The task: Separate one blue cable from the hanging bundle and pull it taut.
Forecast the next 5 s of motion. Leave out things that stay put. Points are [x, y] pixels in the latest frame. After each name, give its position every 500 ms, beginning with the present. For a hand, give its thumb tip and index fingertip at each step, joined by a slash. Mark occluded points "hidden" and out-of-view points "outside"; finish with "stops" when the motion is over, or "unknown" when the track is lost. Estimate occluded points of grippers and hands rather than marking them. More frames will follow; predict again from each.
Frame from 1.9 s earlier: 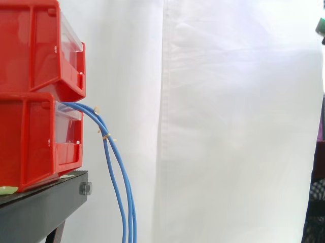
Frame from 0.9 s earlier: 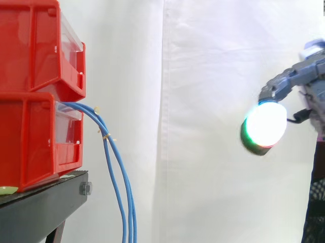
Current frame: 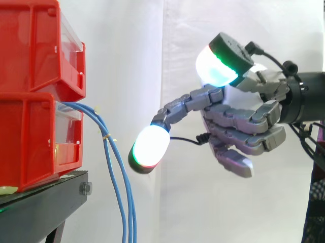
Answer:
blue cable: [108, 159] [108, 159] [108, 159] [108, 159] [110, 159] [117, 158] [123, 157] [127, 155] [139, 150] [150, 142] [151, 140]
blue cable: [118, 156] [118, 156] [118, 156] [118, 156] [118, 156] [121, 155] [125, 154] [130, 152] [139, 148] [147, 144] [148, 142]
blue cable: [119, 156] [119, 156] [119, 156] [119, 156] [119, 156] [122, 155] [127, 153] [132, 150] [143, 145] [153, 140] [154, 138]
five-fingered robot hand: [208, 64]/[146, 152] [197, 88]/[126, 175] [186, 109]/[108, 192] [179, 114]/[97, 194] [177, 117]/[97, 199] [170, 103]/[100, 189] [160, 86]/[102, 174] [157, 75]/[102, 164] [154, 65]/[109, 152] [150, 65]/[121, 145] [138, 78]/[122, 142]

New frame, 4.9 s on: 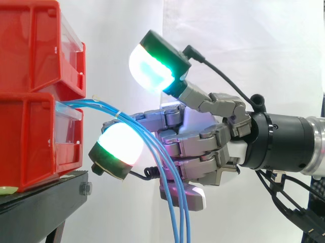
blue cable: [150, 141] [151, 140] [152, 137] [163, 132] [175, 128] [188, 111] [196, 99] [198, 100] [200, 100] [205, 99] [204, 98]
blue cable: [148, 142] [149, 142] [151, 138] [164, 135] [179, 133] [194, 115] [203, 103] [204, 105] [201, 104] [176, 114] [166, 113]
blue cable: [153, 139] [154, 139] [154, 135] [164, 131] [176, 127] [188, 110] [196, 98] [199, 100] [201, 100] [205, 98] [204, 98]
five-fingered robot hand: [143, 68]/[122, 144] [141, 106]/[122, 141] [142, 107]/[122, 135] [165, 113]/[145, 140] [193, 122]/[172, 148] [205, 101]/[183, 130] [212, 88]/[188, 118] [215, 91]/[191, 120] [227, 98]/[193, 121] [215, 71]/[196, 117] [210, 77]/[196, 118]

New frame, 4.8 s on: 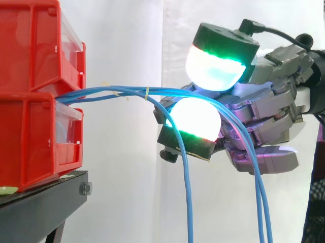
blue cable: [205, 99] [202, 98] [203, 98] [205, 98] [205, 97] [205, 95] [205, 97] [205, 88] [197, 81] [199, 79] [198, 78]
blue cable: [166, 113] [166, 113] [167, 115] [168, 116] [167, 115] [166, 113] [166, 113] [166, 107] [171, 104] [164, 104] [164, 105]
blue cable: [205, 98] [203, 98] [204, 98] [206, 98] [206, 98] [205, 95] [206, 97] [205, 88] [194, 82] [169, 102] [172, 104]
five-fingered robot hand: [210, 72]/[196, 117] [210, 84]/[196, 118] [207, 82]/[197, 117] [204, 80]/[198, 117] [214, 83]/[197, 115] [195, 52]/[197, 113] [203, 79]/[197, 115] [215, 59]/[193, 106] [184, 59]/[179, 98] [182, 57]/[177, 93] [184, 56]/[178, 92]

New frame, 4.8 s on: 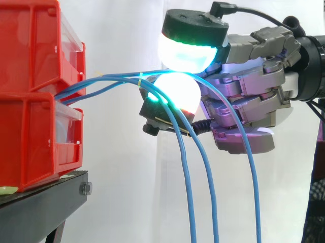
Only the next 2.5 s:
blue cable: [198, 78] [200, 78] [212, 102] [220, 118] [210, 107] [210, 106]
blue cable: [165, 105] [162, 105] [152, 121] [137, 136] [110, 143] [111, 144]
blue cable: [174, 106] [169, 102] [156, 121] [142, 137] [121, 142] [117, 141]
five-fingered robot hand: [183, 56]/[177, 92] [184, 55]/[178, 91] [205, 82]/[199, 120] [226, 102]/[220, 141] [244, 94]/[235, 134] [243, 93]/[235, 133]

